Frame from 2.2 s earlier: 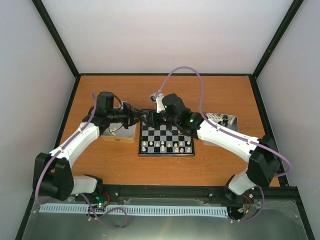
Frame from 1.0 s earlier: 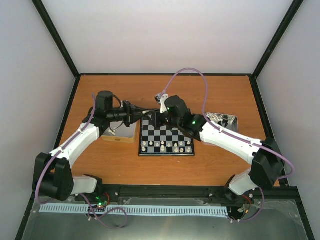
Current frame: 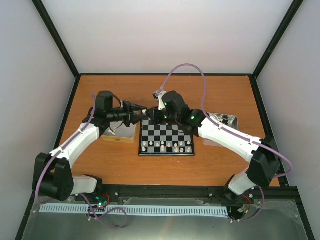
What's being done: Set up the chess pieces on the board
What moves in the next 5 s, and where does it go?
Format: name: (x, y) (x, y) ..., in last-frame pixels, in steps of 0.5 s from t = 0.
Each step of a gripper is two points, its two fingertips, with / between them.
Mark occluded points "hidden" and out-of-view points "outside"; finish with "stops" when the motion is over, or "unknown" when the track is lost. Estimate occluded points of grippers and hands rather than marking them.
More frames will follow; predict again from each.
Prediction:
white chess bishop: (146, 112) (147, 128) (148, 148) (151, 151) (154, 150) (156, 150) stops
white chess knight: (114, 130) (114, 130) (114, 130) (114, 130) (114, 130) (114, 130) (114, 130) (114, 130) hidden (119, 128) (121, 129)
left gripper: (146, 107)/(146, 116) (134, 111)/(133, 117) (118, 113)/(117, 117) (117, 114)/(115, 118) (117, 114)/(115, 118) (117, 114)/(115, 118) (118, 114)/(116, 118) (117, 120)/(114, 123) (114, 132)/(108, 133) (118, 128)/(111, 130) (119, 127)/(113, 129)
right gripper: (146, 111)/(146, 114) (147, 127)/(148, 129) (147, 146)/(150, 148) (149, 150)/(153, 150) (152, 149)/(155, 149) (153, 149)/(158, 148) (156, 144)/(161, 143) (161, 137)/(166, 136) (169, 136)/(174, 136) (170, 132)/(175, 133) (171, 130)/(176, 130)

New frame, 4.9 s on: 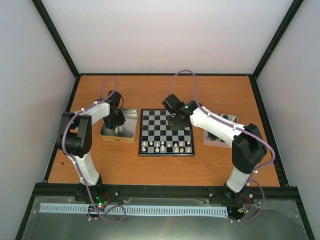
tall white chess piece: (117, 130) (117, 130) (117, 130) (126, 110) hidden hidden (140, 112) (154, 127) (166, 146) (168, 148) (170, 150)
left gripper: (119, 127)/(113, 129) (118, 127)/(113, 129) (118, 127)/(114, 128) (127, 106)/(124, 110) (135, 106)/(133, 110) (138, 107)/(138, 111) (136, 106)/(134, 113) (131, 105)/(128, 113) (123, 106)/(122, 112) stops
right gripper: (171, 130)/(176, 130) (171, 130)/(176, 130) (170, 129)/(175, 130) (147, 110)/(152, 117) (138, 108)/(141, 115) (135, 108)/(135, 114) (140, 111)/(140, 114) (154, 126)/(155, 129) (165, 145)/(168, 146) (166, 147)/(170, 148) (168, 150)/(172, 149)

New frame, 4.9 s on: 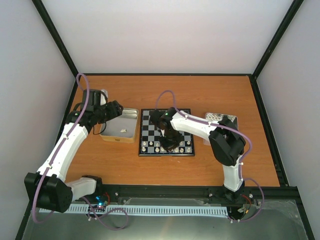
left gripper: (123, 107)/(122, 113) (123, 107)/(121, 113) (123, 109)/(121, 115) (123, 111)/(121, 117) (124, 114)/(120, 119) (124, 117)/(120, 121) (125, 119)/(120, 123) (125, 122)/(120, 125) (126, 124)/(119, 127) (127, 127)/(119, 130) (128, 130)/(120, 132)
right gripper: (168, 149)/(171, 149) (169, 149)/(173, 148) (168, 148)/(174, 146) (168, 146)/(174, 144) (168, 143)/(174, 143) (168, 141)/(174, 141) (168, 139)/(175, 139) (169, 137)/(175, 138) (169, 135)/(175, 136) stops

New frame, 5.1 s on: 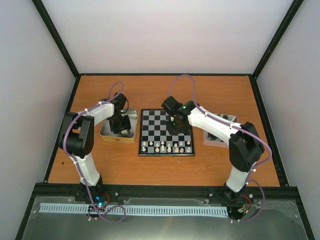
white chess knight: (125, 131) (123, 132) (123, 132) (123, 131) (125, 130) (126, 130) hidden (147, 108) (152, 114) (154, 117) (153, 122)
left gripper: (129, 131)/(121, 133) (127, 131)/(119, 134) (127, 129)/(120, 132) (127, 126)/(120, 130) (128, 127)/(122, 130) (128, 127)/(123, 130) (132, 118)/(129, 121) (145, 111)/(144, 114) (153, 115)/(152, 118) (155, 119)/(154, 122) (147, 119)/(149, 123)
right gripper: (170, 134)/(175, 135) (170, 134)/(177, 135) (169, 132)/(175, 133) (168, 129)/(173, 131) (168, 129)/(173, 130) (169, 129)/(175, 130) (168, 121)/(173, 126) (161, 112)/(164, 117) (156, 111)/(160, 115) (154, 112)/(158, 117) (153, 117)/(156, 121)

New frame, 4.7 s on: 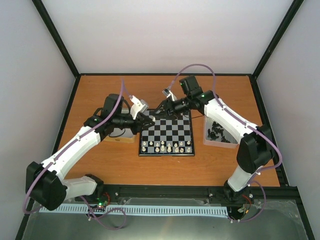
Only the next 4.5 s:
white chess knight: (154, 119) (153, 125) (153, 132) (153, 136) hidden hidden hidden hidden (150, 149) (150, 149)
left gripper: (155, 121)/(154, 124) (140, 118)/(146, 122) (126, 116)/(138, 120) (110, 117)/(127, 121) (98, 122)/(117, 124) (98, 122)/(116, 124) (98, 122)/(116, 124) (98, 122)/(116, 124) (88, 120)/(107, 121) (61, 120)/(84, 121)
right gripper: (153, 113)/(157, 118) (153, 121)/(156, 125) (152, 129)/(155, 132) (152, 141)/(154, 143) (150, 156)/(153, 157) (146, 157)/(150, 158) (146, 157)/(150, 158) (146, 154)/(151, 155) (172, 138)/(175, 147) (217, 122)/(216, 141)

